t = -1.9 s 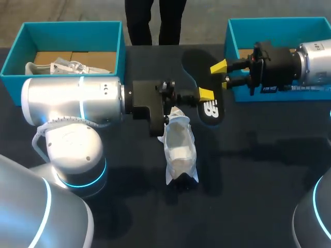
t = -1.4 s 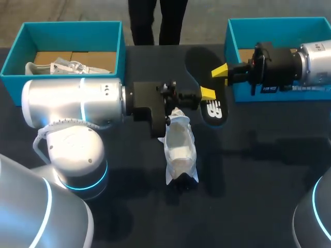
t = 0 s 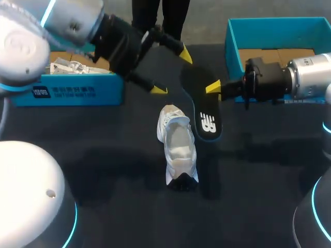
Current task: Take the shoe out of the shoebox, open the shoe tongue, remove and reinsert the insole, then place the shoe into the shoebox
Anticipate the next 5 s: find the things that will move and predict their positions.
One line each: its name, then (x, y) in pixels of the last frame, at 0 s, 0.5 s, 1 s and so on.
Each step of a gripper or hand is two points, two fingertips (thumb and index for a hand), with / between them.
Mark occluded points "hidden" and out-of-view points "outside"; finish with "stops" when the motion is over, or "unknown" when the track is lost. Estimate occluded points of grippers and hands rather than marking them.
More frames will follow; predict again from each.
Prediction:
black insole with blue underside: (203, 101) (200, 101) (198, 100) (198, 100) (198, 99) (200, 97) (204, 95) (208, 92) stops
robot's left gripper: (190, 62)/(167, 89) (197, 51)/(166, 71) (210, 48)/(174, 58) (217, 52)/(180, 53) (223, 51)/(186, 49) (221, 55)/(184, 56) (210, 59)/(175, 67) (207, 63)/(174, 77) (200, 64)/(173, 82) (195, 62)/(176, 84) (189, 64)/(177, 86)
robot's right gripper: (206, 92)/(206, 93) (203, 92)/(203, 93) (201, 91)/(201, 91) (201, 90)/(201, 91) (201, 89)/(201, 90) (203, 87)/(204, 88) (207, 84)/(207, 85) (212, 83)/(212, 84) stops

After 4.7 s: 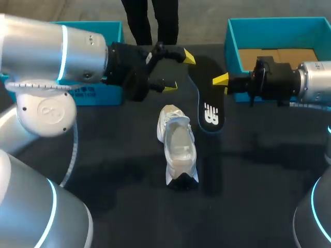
black insole with blue underside: (208, 93) (207, 93) (200, 94) (198, 95) (197, 95) (195, 97) (192, 96) (194, 96) (195, 95) (194, 93) (190, 100)
robot's left gripper: (193, 62)/(177, 84) (187, 68)/(179, 86) (193, 74)/(189, 88) (198, 74)/(196, 84) (197, 80)/(196, 82) (197, 83)/(196, 85) (192, 85)/(192, 87) (194, 83)/(194, 85) (194, 83)/(194, 85) (194, 83)/(194, 85) (194, 94)/(194, 96)
robot's right gripper: (213, 83)/(213, 84) (212, 83)/(212, 84) (204, 85)/(203, 86) (201, 85)/(201, 86) (201, 86)/(201, 87) (207, 82)/(207, 97) (219, 88)/(222, 102) (218, 90)/(225, 94) (218, 90)/(225, 93) (218, 90)/(225, 93) (233, 110)/(238, 100)

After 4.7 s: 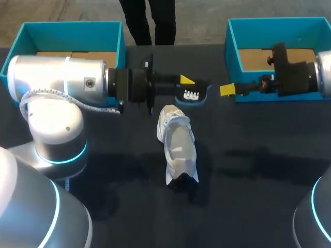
black insole with blue underside: (193, 92) (189, 104) (183, 120) (177, 132) (177, 137) (177, 140) (176, 143) (176, 146) (178, 146) stops
robot's left gripper: (194, 84)/(193, 86) (193, 100)/(193, 102) (188, 120)/(188, 122) (183, 132)/(183, 133) (181, 139)/(181, 141) (180, 141)/(180, 143) (178, 145)/(178, 147) (177, 147)/(177, 149) (179, 146)/(179, 148) (179, 146)/(179, 148) (180, 141)/(180, 147)
robot's right gripper: (221, 92)/(228, 93) (235, 122)/(241, 106) (234, 151)/(239, 132) (233, 151)/(239, 132) (221, 160)/(227, 136) (215, 161)/(220, 138) (214, 161)/(219, 138) (214, 162)/(219, 139) (215, 164)/(220, 141) stops

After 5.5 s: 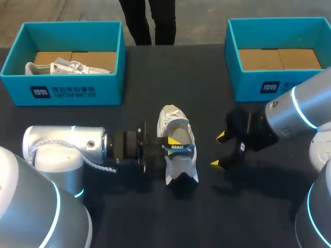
black insole with blue underside: (179, 148) (180, 146) (181, 143) (181, 142) (180, 140) stops
robot's left gripper: (180, 145)/(180, 148) (180, 145)/(180, 147) (184, 138)/(184, 148) (182, 147)/(182, 149) (184, 146)/(184, 148) (187, 138)/(186, 150) (184, 148)/(184, 150) (188, 142)/(188, 148) (187, 139)/(187, 149) (182, 146)/(182, 148) (187, 136)/(186, 149)
robot's right gripper: (214, 165)/(219, 143) (214, 165)/(219, 142) (214, 165)/(219, 142) (215, 165)/(220, 143) (214, 165)/(218, 141) (207, 162)/(211, 138) (211, 160)/(216, 136) stops

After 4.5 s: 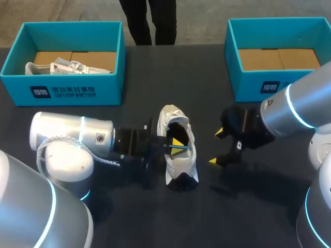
hand on the left: outside outside outside outside (164, 28)/(163, 38) (164, 33)/(160, 51) (162, 34)/(158, 51) (161, 36)/(158, 52) (163, 39)/(160, 55) (167, 62)/(173, 80) (166, 102)/(190, 120)
hand on the right: outside outside outside outside (190, 38)/(194, 46) (195, 39)/(193, 54) stops
robot's left gripper: (182, 146)/(182, 148) (187, 136)/(186, 149) (183, 148)/(183, 149) (187, 145)/(186, 147) (187, 140)/(185, 151) (184, 127)/(183, 151) (187, 123)/(186, 147) (188, 124)/(187, 147) (186, 129)/(184, 144) (183, 135)/(183, 136) (183, 136)/(182, 136)
robot's right gripper: (213, 163)/(218, 139) (212, 162)/(218, 138) (212, 163)/(218, 139) (213, 164)/(219, 140) (214, 163)/(219, 139) (213, 163)/(218, 139) (214, 164)/(219, 140) (214, 165)/(220, 141) (214, 165)/(220, 141) (218, 164)/(224, 139) (225, 160)/(232, 136)

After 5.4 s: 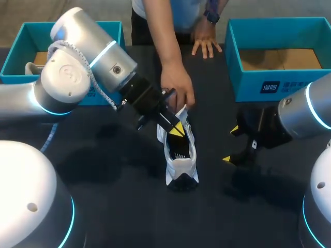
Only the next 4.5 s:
hand on the left: (168, 103)/(189, 109) (170, 110)/(187, 120) (184, 90)/(211, 99) outside outside outside outside outside outside outside
hand on the right: (192, 40)/(193, 54) (192, 40)/(193, 54) (192, 40)/(193, 54) (195, 32)/(197, 43) (194, 14)/(197, 17) outside outside outside outside outside
robot's left gripper: (182, 135)/(182, 135) (179, 138)/(179, 138) (178, 140)/(177, 140) (172, 137)/(171, 137) (171, 138)/(171, 138) (176, 144)/(175, 144) (179, 157)/(179, 157) (179, 161)/(178, 161) (178, 154)/(178, 154) (179, 161)/(179, 161)
robot's right gripper: (226, 160)/(233, 136) (232, 158)/(239, 133) (244, 149)/(251, 124) (261, 142)/(267, 115) (273, 136)/(277, 109) stops

